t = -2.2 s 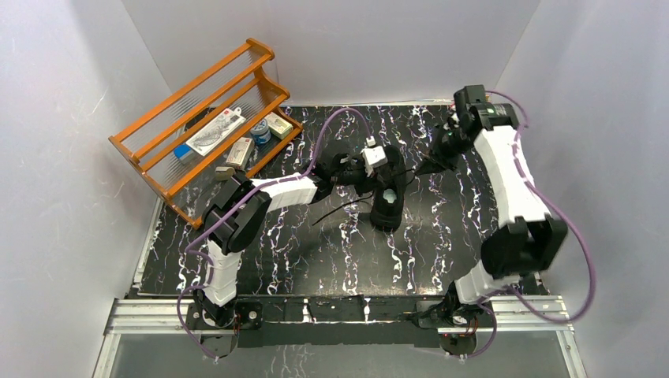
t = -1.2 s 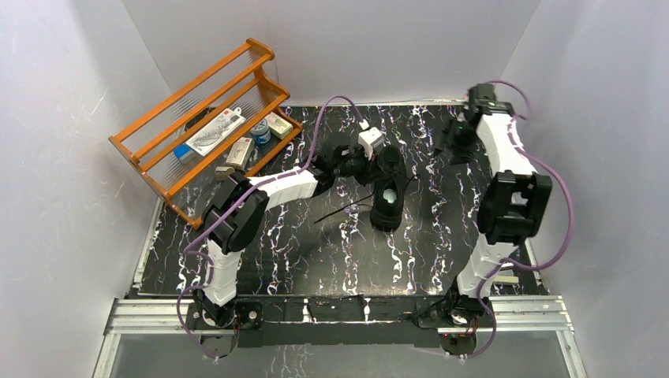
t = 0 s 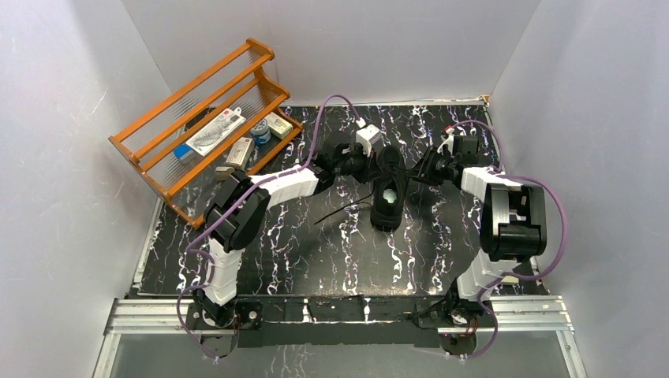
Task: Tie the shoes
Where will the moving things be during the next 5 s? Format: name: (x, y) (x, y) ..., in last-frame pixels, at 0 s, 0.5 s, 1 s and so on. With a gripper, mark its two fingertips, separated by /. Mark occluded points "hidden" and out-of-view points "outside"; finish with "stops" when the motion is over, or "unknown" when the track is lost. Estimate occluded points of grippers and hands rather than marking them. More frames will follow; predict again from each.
robot's right gripper: (408, 173)/(414, 176) (404, 171)/(411, 175) (413, 178)/(420, 180) (407, 186)/(418, 188) (401, 189)/(410, 189) (413, 190)/(423, 190) (412, 187)/(416, 187) (410, 161)/(410, 161) (393, 137)/(393, 137) (387, 147)/(387, 147) (390, 157)/(390, 157)

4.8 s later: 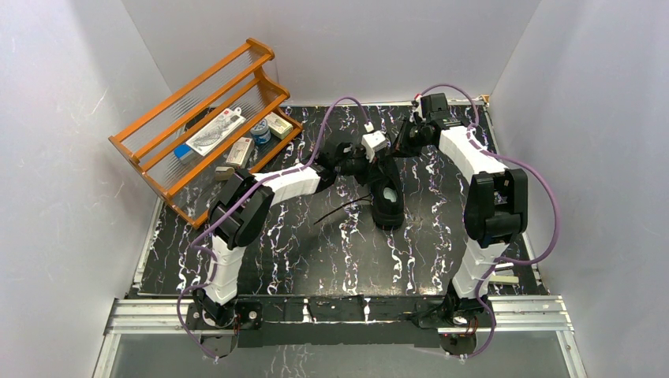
robot's left gripper: (385, 175)/(385, 175) (384, 177)/(384, 177) (385, 178)/(385, 178) (386, 177)/(386, 177) (384, 173)/(384, 173) (385, 167)/(385, 167) (384, 167)/(384, 167) (385, 168)/(385, 168) (384, 168)/(384, 168) (380, 170)/(384, 174) (350, 179)/(362, 181)
robot's right gripper: (388, 153)/(388, 153) (391, 149)/(391, 149) (390, 151)/(390, 151) (389, 152)/(389, 152) (390, 160)/(390, 160) (389, 164)/(389, 164) (396, 161)/(407, 165) (387, 176)/(398, 179) (389, 179)/(394, 180) (413, 185)/(413, 185) (455, 180)/(455, 180)

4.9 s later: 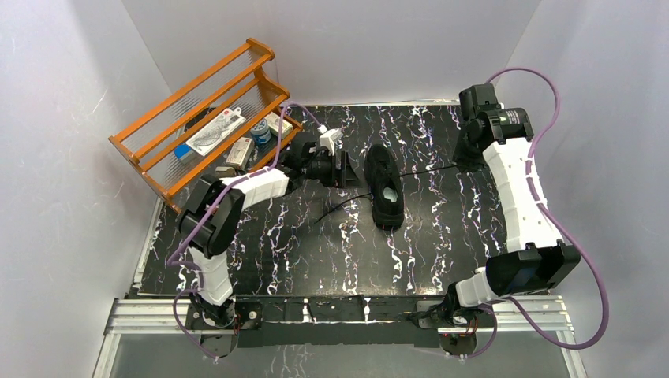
robot's left gripper: (351, 183)/(363, 185) (366, 189)/(374, 190) (373, 181)/(378, 181) (378, 179)/(381, 179) (375, 184)/(375, 184) (370, 191)/(370, 191) (362, 182)/(362, 182) (357, 189)/(357, 189) (363, 182)/(363, 182) stops
robot's right gripper: (463, 169)/(463, 169) (463, 154)/(463, 154) (424, 141)/(424, 141) (449, 119)/(449, 119) (492, 137)/(492, 137) (514, 168)/(514, 168) (530, 158)/(530, 158) (542, 131)/(542, 131) (480, 164)/(480, 164) (419, 177)/(442, 180) (386, 196)/(402, 195)

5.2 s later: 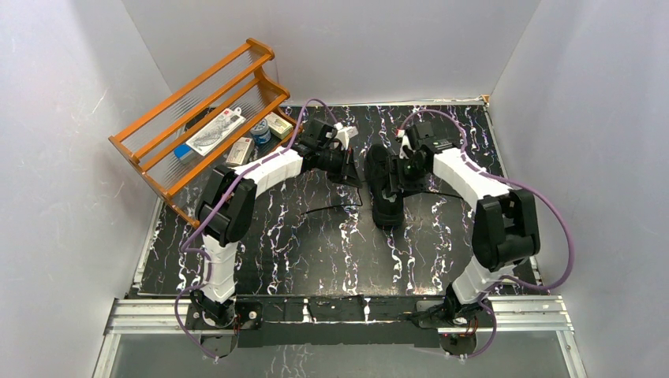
black lace-up shoe: (385, 187) (374, 189) (360, 196) stops
robot's left gripper: (361, 185)/(361, 185) (356, 182)/(356, 182) (350, 178)/(350, 178) (349, 178)/(349, 178) (353, 175)/(353, 175) (352, 179)/(352, 179) (351, 178)/(351, 178) (346, 184)/(346, 184) (342, 195)/(342, 195) (345, 193)/(345, 193) (347, 190)/(347, 190)
robot's right gripper: (387, 195)/(403, 194) (379, 202)/(379, 202) (365, 208)/(375, 208) (419, 174)/(436, 187) (423, 186)/(435, 199) (429, 198)/(432, 202) (413, 162)/(413, 162) (327, 134)/(327, 134) (317, 195)/(317, 195) (320, 195)/(326, 200) (356, 165)/(365, 169)

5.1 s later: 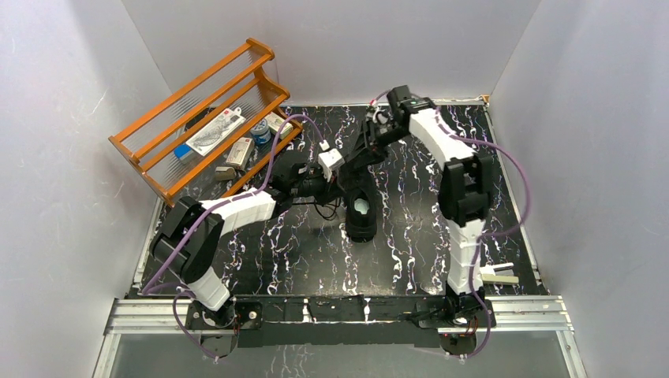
robot's left gripper: (345, 192)/(345, 192) (349, 187)/(349, 187) (347, 188)/(347, 188) (344, 188)/(344, 188) (344, 186)/(344, 186) (344, 184)/(344, 184) (346, 185)/(346, 185) (346, 188)/(346, 188) (346, 180)/(346, 180) stops
robot's right gripper: (347, 161)/(354, 167) (349, 206)/(359, 194) (329, 235)/(324, 214) (329, 218)/(325, 204) (329, 214)/(326, 208) (325, 216)/(325, 216) (320, 220)/(320, 220) (344, 193)/(344, 193) (395, 194)/(395, 194) (385, 204)/(401, 192) (366, 195)/(369, 188)

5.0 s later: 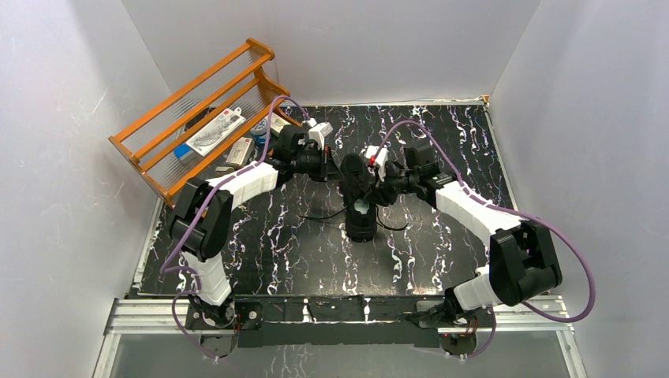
robot's left gripper: (344, 177)/(344, 177) (345, 175)/(345, 175) (345, 175)/(345, 175) (349, 192)/(349, 192) (341, 205)/(341, 205) (327, 201)/(338, 200) (353, 181)/(358, 179) (358, 184)/(359, 184) (359, 183)/(361, 183) (354, 178)/(357, 178) (362, 183)/(366, 183)

